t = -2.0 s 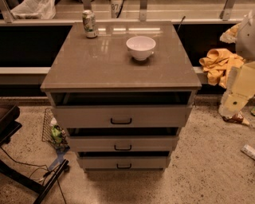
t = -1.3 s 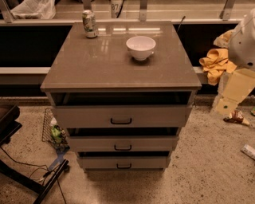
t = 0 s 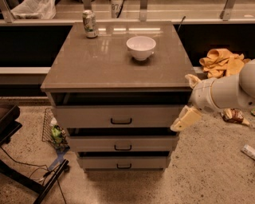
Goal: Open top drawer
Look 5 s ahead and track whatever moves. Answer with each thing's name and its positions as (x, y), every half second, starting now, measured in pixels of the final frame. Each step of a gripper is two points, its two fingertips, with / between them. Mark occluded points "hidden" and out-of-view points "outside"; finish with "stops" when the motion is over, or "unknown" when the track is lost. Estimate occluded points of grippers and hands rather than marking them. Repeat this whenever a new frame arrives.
robot gripper with yellow fingers: (186, 76)/(173, 129) (187, 81)/(174, 135) (183, 90)/(173, 144) (178, 97)/(169, 150) (170, 99)/(163, 147) (167, 97)/(160, 144) (162, 94)/(155, 137) (158, 100)/(152, 131) (157, 103)/(152, 123) (156, 106)/(153, 119) (157, 108)/(155, 120)

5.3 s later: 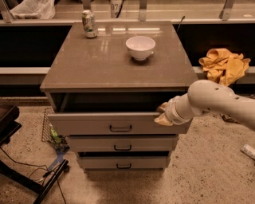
grey drawer with black handle: (121, 114) (121, 114) (121, 114) (121, 117) (120, 119) (120, 122) (120, 127) (120, 125) (120, 122) stops
robot gripper with yellow fingers: (157, 110)/(155, 120) (157, 109)/(155, 119) (157, 109)/(155, 120) (157, 115)/(156, 124) (157, 120)/(156, 128) (157, 126)/(156, 134) (157, 134)/(156, 142) (156, 130)/(156, 137) (156, 127)/(157, 131) (159, 102)/(159, 106) (160, 92)/(160, 95)

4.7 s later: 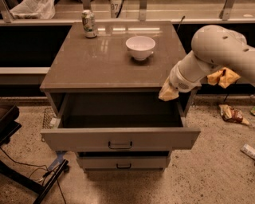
grey drawer with black handle: (120, 122) (120, 122) (120, 122) (120, 122) (120, 122) (120, 122) (120, 122) (120, 132) (120, 135) (120, 138) (120, 141)
robot gripper with yellow fingers: (160, 94)/(160, 98) (160, 94)/(160, 97) (161, 100)/(161, 103) (160, 104)/(160, 108) (159, 109)/(158, 112) (158, 114)/(158, 117) (161, 119)/(160, 122) (164, 130)/(164, 133) (165, 136)/(164, 139) (165, 142)/(164, 146) (167, 148)/(167, 152)

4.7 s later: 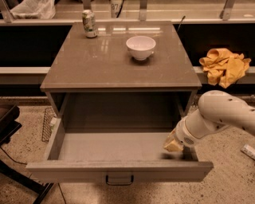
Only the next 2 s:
grey drawer with black handle: (120, 139) (120, 142) (120, 145) stops
robot gripper with yellow fingers: (165, 144)/(164, 148) (168, 150)/(168, 155) (172, 157)/(171, 162) (175, 159)/(173, 167) (176, 153)/(171, 169)

